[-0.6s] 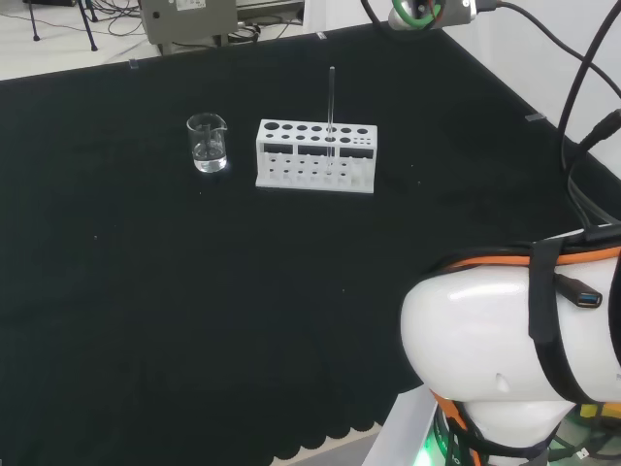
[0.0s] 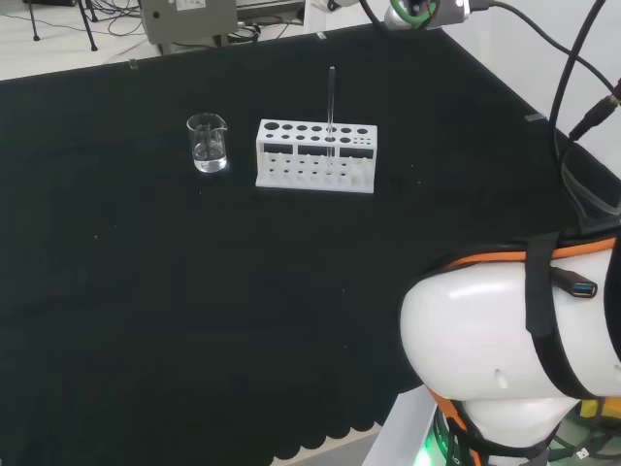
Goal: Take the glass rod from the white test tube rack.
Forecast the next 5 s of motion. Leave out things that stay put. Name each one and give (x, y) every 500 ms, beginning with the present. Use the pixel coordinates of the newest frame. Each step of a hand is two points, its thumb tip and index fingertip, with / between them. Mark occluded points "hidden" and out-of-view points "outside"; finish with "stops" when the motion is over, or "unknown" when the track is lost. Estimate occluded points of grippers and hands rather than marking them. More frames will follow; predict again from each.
five-fingered robot hand: outside outside outside outside (396, 12)/(340, 3) (387, 18)/(335, 10) (382, 29)/(331, 20) (380, 48)/(329, 37) (378, 61)/(328, 51) (377, 65)/(328, 56) (383, 78)/(335, 70)

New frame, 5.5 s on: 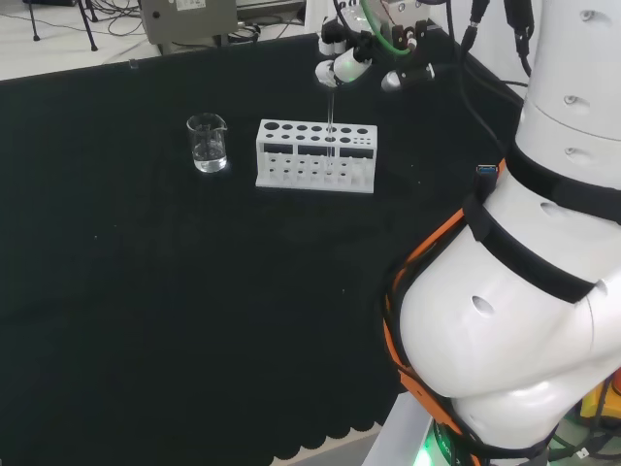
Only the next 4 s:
clear glass rod: (331, 120) (331, 120) (331, 120) (331, 120) (331, 120) (333, 117) (326, 94) (319, 71) (314, 57)
five-fingered robot hand: (387, 84)/(339, 76) (386, 90)/(337, 82) (386, 94)/(338, 86) (385, 97)/(339, 90) (381, 96)/(337, 90) (376, 97)/(337, 86) (365, 82)/(330, 65) (355, 66)/(323, 45) (349, 57)/(319, 32)

